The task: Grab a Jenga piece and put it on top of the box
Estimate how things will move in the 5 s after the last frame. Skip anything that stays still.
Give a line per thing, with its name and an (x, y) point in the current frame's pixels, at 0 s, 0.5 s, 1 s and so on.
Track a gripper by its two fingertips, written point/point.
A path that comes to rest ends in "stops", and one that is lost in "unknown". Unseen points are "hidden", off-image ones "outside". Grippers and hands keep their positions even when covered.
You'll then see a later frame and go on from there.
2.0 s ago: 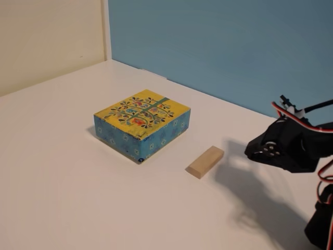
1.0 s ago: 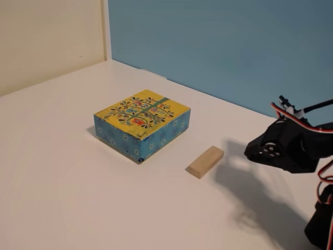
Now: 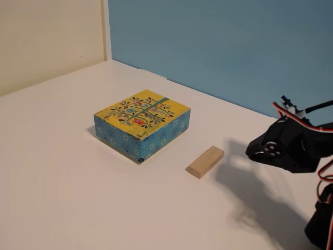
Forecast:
wooden Jenga block: (206, 162) (206, 162) (206, 162) (206, 162) (206, 162) (206, 162) (206, 162) (206, 162) (206, 160) (205, 157) (211, 157)
gripper: (250, 157)/(250, 157) (251, 157)/(251, 157) (247, 147)/(245, 145) (242, 129)/(238, 123) (234, 140)/(223, 131) (232, 153)/(208, 143) (227, 163)/(200, 156) (216, 168)/(190, 163) (210, 167)/(185, 163) (212, 155)/(190, 148) (216, 152)/(194, 146)

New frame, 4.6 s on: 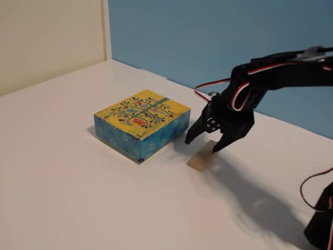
wooden Jenga block: (205, 156) (212, 157) (219, 158) (223, 159) (221, 158) (214, 138) (204, 105) (183, 78) (163, 76) (154, 92) (152, 110)
gripper: (213, 153)/(191, 146) (216, 152)/(194, 145) (223, 155)/(202, 149) (231, 160)/(209, 154) (228, 159)/(219, 156) (225, 154)/(216, 151) (209, 114)/(200, 107) (186, 78)/(177, 69) (166, 80)/(156, 72) (158, 106)/(148, 101) (156, 113)/(146, 109)

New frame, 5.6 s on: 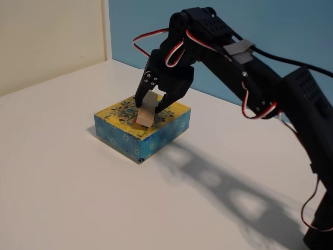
gripper: (153, 113)/(143, 109) (155, 112)/(146, 108) (157, 111)/(139, 104) (169, 108)/(155, 101) (176, 69)/(176, 69) (189, 42)/(189, 42) (198, 40)/(198, 40) (212, 91)/(212, 91) (229, 134)/(229, 134) (235, 157)/(235, 157) (240, 156)/(240, 156)

